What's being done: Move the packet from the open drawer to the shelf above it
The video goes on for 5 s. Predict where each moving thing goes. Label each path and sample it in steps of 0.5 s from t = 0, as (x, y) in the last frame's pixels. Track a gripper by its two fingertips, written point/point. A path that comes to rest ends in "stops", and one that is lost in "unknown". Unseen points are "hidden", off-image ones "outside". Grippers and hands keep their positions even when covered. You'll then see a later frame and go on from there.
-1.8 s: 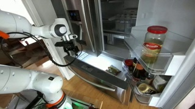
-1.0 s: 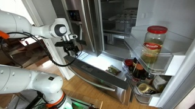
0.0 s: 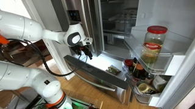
gripper: (92, 59)/(87, 56) (93, 61)/(89, 57) (98, 60)/(95, 55) (105, 62)/(105, 56) (109, 67)/(112, 61) (109, 67)/(112, 61) (110, 69)/(113, 64) (110, 70)/(114, 64) (112, 71)/(114, 66) (112, 72)/(114, 67) (113, 73)/(115, 67)

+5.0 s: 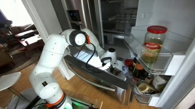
green snack packet: (113, 71) (114, 71) (114, 71) (113, 70) (112, 68) (111, 67) (110, 65) (110, 63) (110, 62) (111, 61) (112, 57)
gripper: (113, 73)/(115, 67) (114, 73)/(116, 68) (114, 71)/(116, 68) (114, 71)/(115, 68) (112, 68)/(112, 67) (110, 66)/(110, 66) (110, 64)/(110, 64) (109, 61)/(109, 61) (109, 61)/(109, 61) (111, 59)/(111, 59) (111, 55)/(111, 55)

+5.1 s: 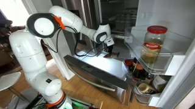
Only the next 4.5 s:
green snack packet: (112, 56) (113, 53) (114, 51) (116, 49) (117, 49) stops
gripper: (111, 54)/(111, 54) (113, 50)/(113, 50) (114, 47)/(114, 47) (116, 48)/(116, 47) (117, 47)/(117, 45) (115, 47)/(116, 41) (115, 49)/(115, 42) (111, 48)/(110, 42) (108, 46)/(106, 41) (106, 43)/(102, 39)

